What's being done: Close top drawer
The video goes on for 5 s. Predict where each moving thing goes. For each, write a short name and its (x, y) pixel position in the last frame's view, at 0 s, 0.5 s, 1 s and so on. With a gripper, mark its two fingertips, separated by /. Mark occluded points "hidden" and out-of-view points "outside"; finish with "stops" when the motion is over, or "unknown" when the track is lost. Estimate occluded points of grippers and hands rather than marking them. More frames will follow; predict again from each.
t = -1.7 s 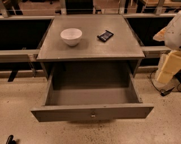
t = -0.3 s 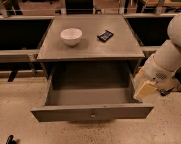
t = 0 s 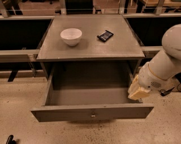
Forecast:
grey drawer with metal knob: (92, 92) (92, 92) (92, 92) (92, 92) (92, 92) (92, 92) (92, 92) (92, 91) (92, 87) stops
robot gripper with yellow fingers: (128, 92)/(129, 97) (122, 104)/(122, 108) (115, 115)/(116, 118) (109, 122)/(110, 125) (106, 123)/(107, 126) (106, 122)/(107, 125) (106, 122)/(107, 125) (107, 118)/(109, 129) (109, 105)/(113, 142) (109, 105)/(113, 140) (108, 108)/(109, 127)

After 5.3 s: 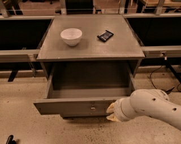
grey drawer with metal knob: (92, 87) (92, 87) (92, 87) (92, 87) (92, 87) (92, 82) (92, 82) (92, 82) (91, 79) (91, 76) (91, 76)
robot gripper with yellow fingers: (107, 112)/(107, 118) (104, 110)/(105, 112) (104, 109)/(104, 112) (104, 108)/(105, 114) (104, 105)/(106, 122) (104, 92)/(110, 127) (103, 95)/(107, 124) (103, 102)/(104, 110) (104, 94)/(105, 112) (105, 85)/(107, 117) (104, 88)/(105, 112)

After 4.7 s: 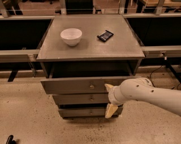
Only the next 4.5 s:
grey drawer with metal knob: (91, 76) (91, 76) (91, 76) (91, 76) (91, 76) (91, 76) (91, 74) (91, 73) stops
robot gripper with yellow fingers: (105, 85)/(107, 117) (104, 90)/(104, 109) (104, 92)/(104, 102) (106, 92)/(106, 96) (107, 91)/(107, 93) (107, 90)/(107, 93) (108, 84)/(109, 99) (110, 78)/(110, 106) (111, 78)/(112, 108) (112, 78)/(114, 111)

